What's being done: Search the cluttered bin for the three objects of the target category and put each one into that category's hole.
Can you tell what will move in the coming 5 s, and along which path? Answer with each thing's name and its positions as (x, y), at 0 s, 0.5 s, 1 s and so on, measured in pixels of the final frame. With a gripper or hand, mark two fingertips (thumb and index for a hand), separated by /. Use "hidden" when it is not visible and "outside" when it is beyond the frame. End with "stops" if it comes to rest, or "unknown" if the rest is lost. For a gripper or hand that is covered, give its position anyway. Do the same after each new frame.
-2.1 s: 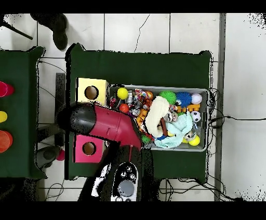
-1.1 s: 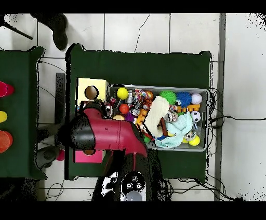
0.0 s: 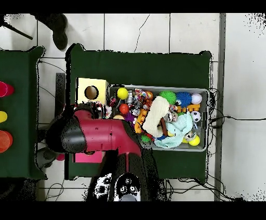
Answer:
gripper: (95, 101)/(95, 101) (79, 114)/(79, 114) (80, 109)/(80, 109) (92, 102)/(92, 102) (106, 98)/(108, 98) (102, 99)/(112, 98) (95, 101)/(104, 100) (93, 101)/(103, 101) (98, 100)/(108, 103) (97, 102)/(106, 108) (94, 107)/(102, 113)

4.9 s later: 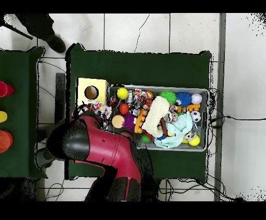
crumpled colorful paper: (97, 108) (97, 108) (97, 108) (97, 108) (96, 109) (96, 109) (96, 109) (97, 109) (95, 111) (89, 116) (87, 119)
gripper: (95, 106)/(103, 112) (96, 108)/(103, 115) (105, 105)/(112, 112) (107, 109)/(114, 116) (95, 111)/(102, 118) (93, 111)/(99, 117) (99, 111)/(105, 118) (103, 110)/(109, 116) (97, 114)/(102, 120) (89, 117)/(93, 123) (87, 123)/(87, 123)

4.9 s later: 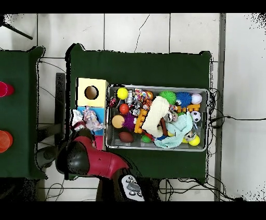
crumpled colorful paper: (87, 119) (86, 118) (86, 109) (90, 101) (96, 103) (97, 107) (92, 107) (90, 106) (91, 104) (92, 99) (89, 91)
gripper: (87, 123)/(87, 123) (87, 122)/(87, 122) (87, 112)/(87, 112) (89, 102)/(89, 102) (97, 106)/(97, 106) (96, 112)/(96, 112) (91, 111)/(91, 111) (89, 111)/(89, 111) (91, 110)/(91, 110) (91, 105)/(91, 105) (90, 95)/(90, 95)

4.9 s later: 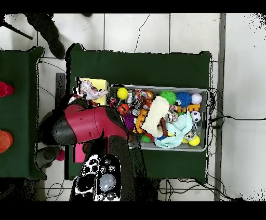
crumpled colorful paper: (89, 90) (91, 94) (91, 95) (90, 96) (90, 95) (92, 92) (92, 90) stops
gripper: (90, 96)/(90, 96) (91, 98)/(91, 98) (95, 104)/(95, 104) (93, 99)/(93, 99) (92, 99)/(92, 99) (95, 97)/(95, 97) (91, 95)/(100, 97) (90, 95)/(99, 97) (93, 99)/(102, 102) (94, 94)/(94, 94) (92, 91)/(92, 91)

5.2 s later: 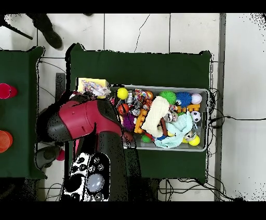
human hand: outside (1, 64)/(6, 66) outside outside outside outside (3, 41)/(13, 36) outside outside outside outside
gripper: (92, 92)/(92, 92) (95, 94)/(95, 94) (95, 94)/(95, 94) (92, 94)/(92, 94) (90, 95)/(90, 95) (93, 96)/(93, 96) (95, 97)/(95, 97) (98, 95)/(98, 95) (95, 93)/(95, 93) (92, 91)/(92, 91) (89, 95)/(89, 95)

